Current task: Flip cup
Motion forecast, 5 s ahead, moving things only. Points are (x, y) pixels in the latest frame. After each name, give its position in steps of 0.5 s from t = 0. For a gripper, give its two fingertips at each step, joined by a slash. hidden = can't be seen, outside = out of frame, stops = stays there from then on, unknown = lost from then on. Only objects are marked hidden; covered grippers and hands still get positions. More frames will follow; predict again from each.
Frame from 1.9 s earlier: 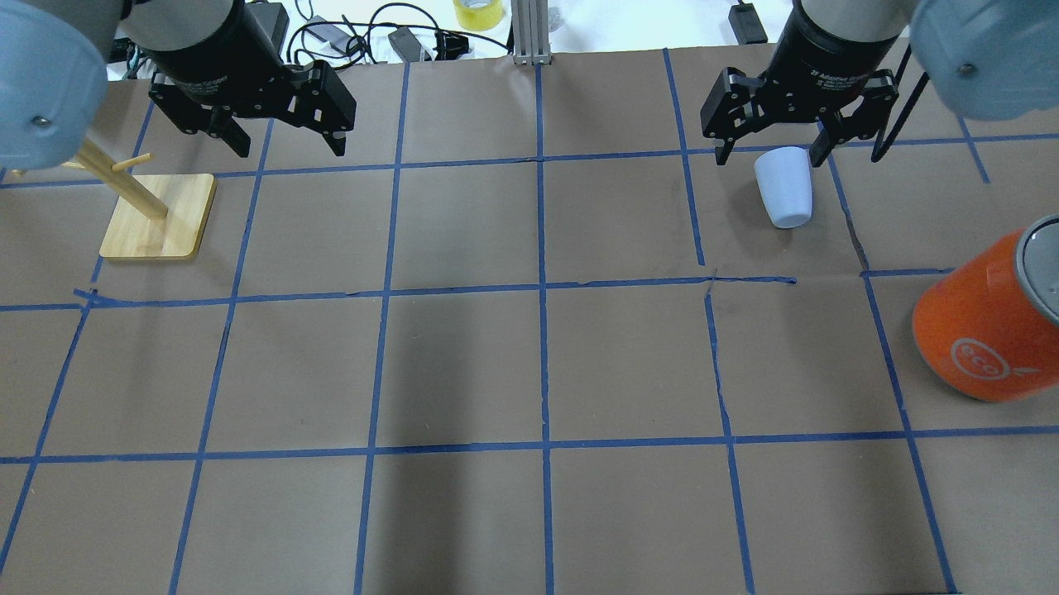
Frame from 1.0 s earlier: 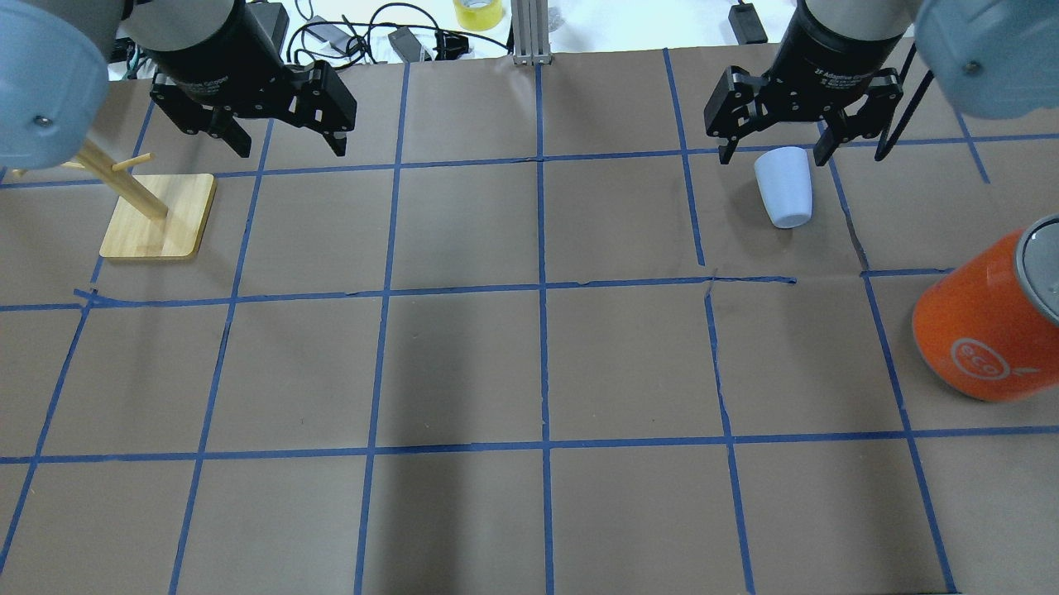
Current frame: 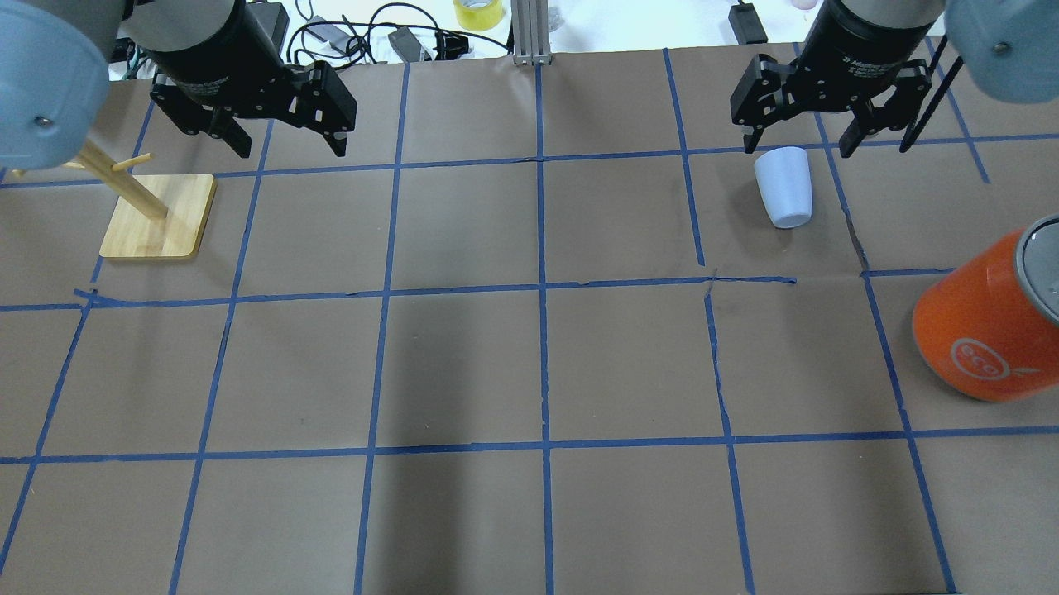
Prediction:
pale blue cup: (784, 187) (784, 187) (784, 187) (784, 187) (784, 187) (784, 187) (784, 187) (784, 187) (787, 173) (750, 151) (642, 158)
robot's right gripper: (751, 146)/(839, 150) (797, 128)/(877, 133) (785, 138)/(855, 140) (773, 177)/(837, 177) (776, 194)/(838, 192) (769, 203)/(829, 202) (763, 206)/(821, 206) (758, 202)/(812, 202) (764, 191)/(809, 190) (731, 169)/(776, 161) (629, 182)/(667, 160)

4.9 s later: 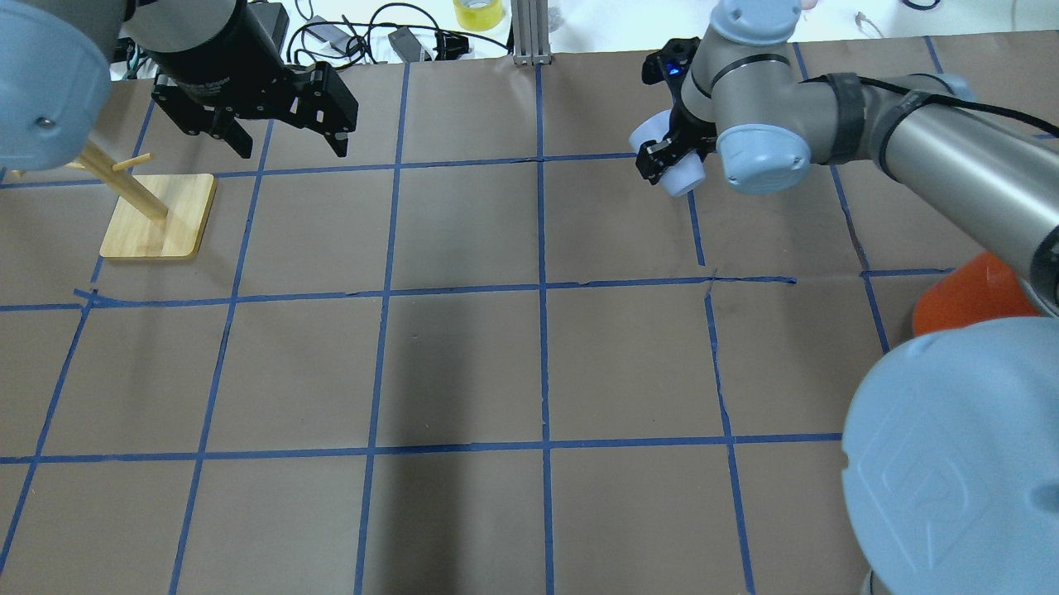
pale blue cup: (667, 152) (577, 173) (528, 206) (498, 229) (487, 242) (478, 248) stops
robot's left gripper: (253, 151)/(340, 148) (253, 151)/(340, 149) (251, 150)/(338, 148) (250, 151)/(337, 148) (250, 151)/(337, 148) (250, 151)/(337, 149) (250, 150)/(336, 148) (253, 152)/(339, 149) (307, 197)/(376, 183) (351, 219)/(406, 203) (390, 233)/(432, 217)
robot's right gripper: (652, 177)/(692, 159) (571, 202)/(599, 170) (534, 234)/(544, 193) (508, 252)/(511, 211) (495, 268)/(500, 227) (487, 277)/(495, 228) (482, 261)/(497, 208) (563, 225)/(593, 172) (695, 183)/(751, 147) (766, 168)/(849, 161) (779, 179)/(870, 179)

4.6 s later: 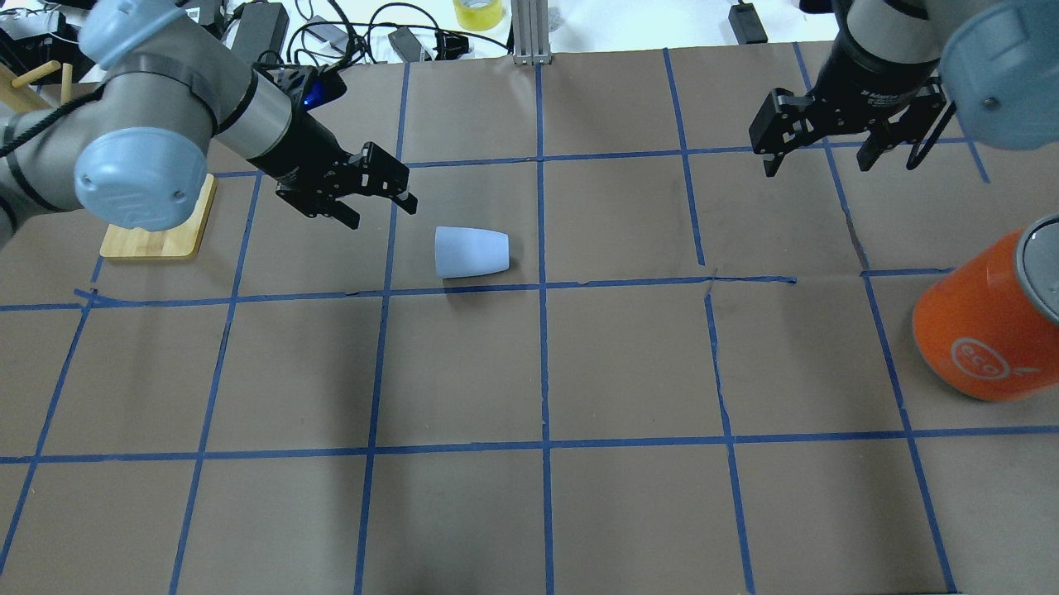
pale blue cup: (472, 251) (472, 251) (472, 251) (472, 251) (472, 251) (472, 250) (474, 245) (476, 241) (427, 240) (363, 237) (308, 228)
robot's left gripper: (359, 222)/(412, 207) (397, 232)/(437, 215) (418, 231)/(453, 212) (421, 237)/(455, 219) (429, 248)/(462, 228) (444, 248)/(472, 226) (468, 238)/(480, 226) (475, 224)/(476, 222) (451, 217)/(452, 216) (375, 220)/(378, 219) (327, 217)/(330, 217)
robot's right gripper: (771, 169)/(856, 164) (782, 179)/(874, 179) (767, 177)/(856, 179) (765, 168)/(853, 170) (757, 172)/(846, 172) stops

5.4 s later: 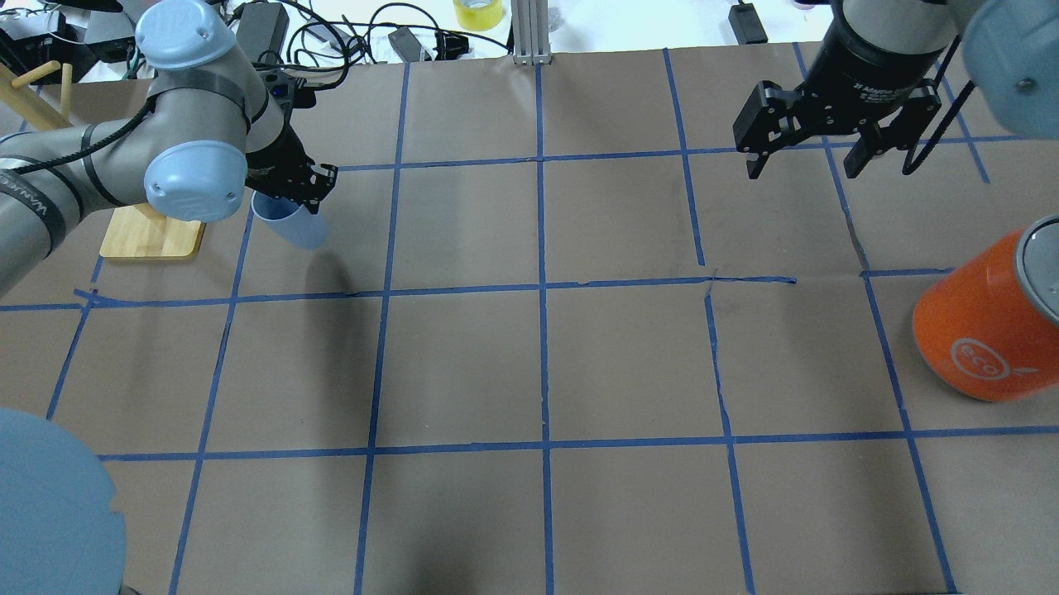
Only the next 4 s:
robot's left gripper: (312, 208)/(315, 208) (315, 195)/(317, 195) (321, 198)/(324, 198) (311, 193)/(330, 193) (278, 173)/(334, 175) (248, 173)/(315, 176) (218, 170)/(293, 173) stops

